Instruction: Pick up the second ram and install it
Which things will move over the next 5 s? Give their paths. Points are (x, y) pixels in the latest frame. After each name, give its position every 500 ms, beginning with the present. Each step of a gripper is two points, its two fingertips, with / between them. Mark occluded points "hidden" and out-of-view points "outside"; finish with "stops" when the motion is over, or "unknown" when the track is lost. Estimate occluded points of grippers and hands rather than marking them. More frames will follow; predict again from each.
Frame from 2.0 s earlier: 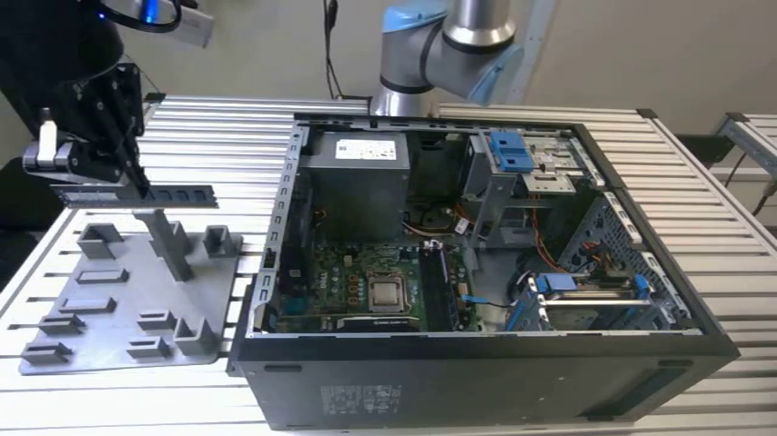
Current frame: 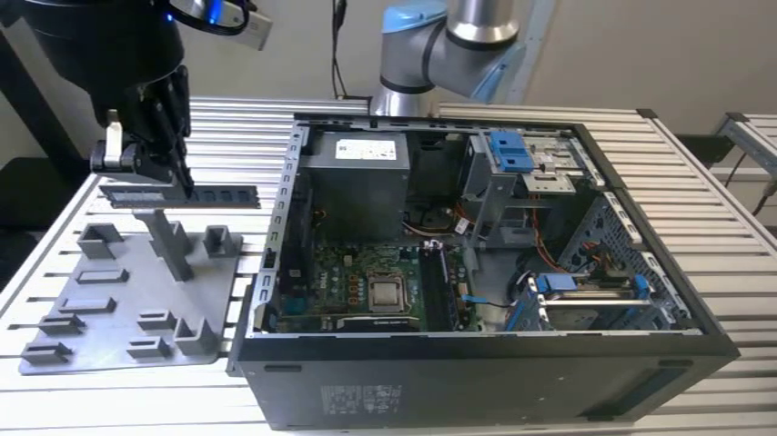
RAM stick: (180, 196) (186, 196) (193, 196) (201, 196) (218, 196) (235, 196) (253, 196) (274, 196) (297, 196) (321, 196) (344, 196)
gripper: (180, 194)/(179, 197) (186, 193)/(185, 197) (192, 193)/(191, 197) (200, 193)/(199, 196) (212, 193)/(211, 196) (230, 193)/(229, 196) (251, 193)/(251, 196) (271, 193)/(271, 196) (294, 192)/(294, 196) (318, 192)/(317, 195) (342, 192)/(342, 195)

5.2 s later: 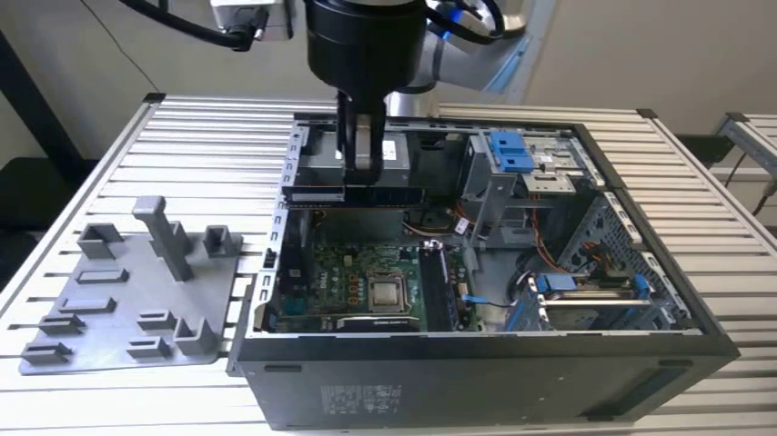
RAM stick: (353, 196) (377, 196) (391, 196) (402, 196) (411, 196) (423, 197) (439, 197) (449, 197) (457, 197) (466, 197) (474, 197)
gripper: (351, 192)/(351, 195) (375, 192)/(375, 195) (391, 191)/(392, 194) (402, 191)/(403, 194) (410, 191)/(411, 194) (421, 191)/(421, 194) (437, 191)/(438, 194) (455, 191)/(456, 194) (471, 191)/(472, 193) stops

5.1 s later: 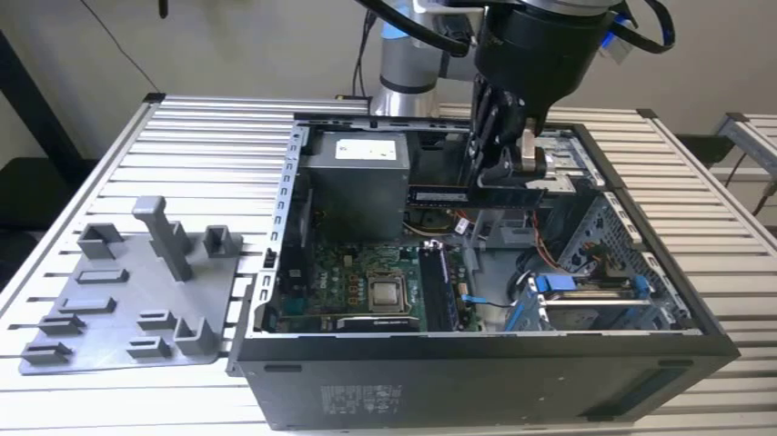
RAM stick: (476, 197) (474, 190) (472, 182) (470, 176) (469, 172) (468, 167) (466, 161) (465, 157) stops
gripper: (476, 190)/(477, 193) (474, 185)/(475, 188) (471, 177)/(472, 179) (469, 170)/(470, 172) (468, 166)/(469, 168) (467, 162)/(468, 164) (465, 156)/(466, 158) (463, 149)/(463, 151) stops

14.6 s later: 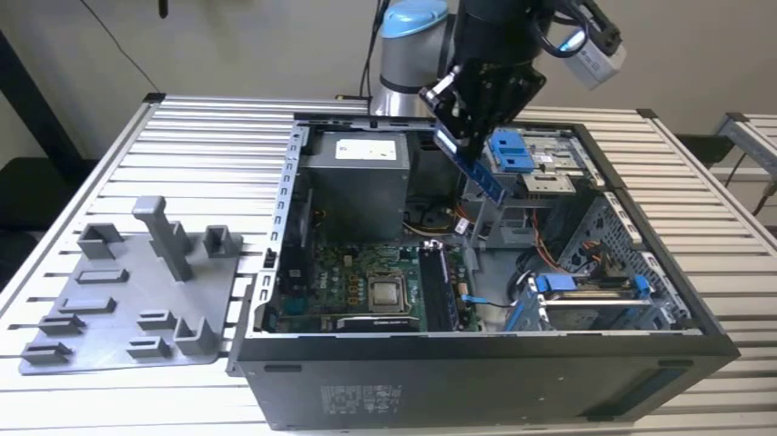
RAM stick: (470, 161) (470, 162) (470, 164) (470, 165) (470, 166) (470, 167) (470, 168) (470, 171) (471, 173) stops
gripper: (468, 155)/(465, 156) (469, 156)/(466, 156) (469, 157)/(466, 157) (470, 158)/(467, 158) (470, 159)/(467, 159) (471, 160)/(468, 160) (471, 161)/(468, 161) (471, 161)/(468, 161) (471, 162)/(467, 162) (469, 166)/(465, 166) (471, 171)/(468, 171)

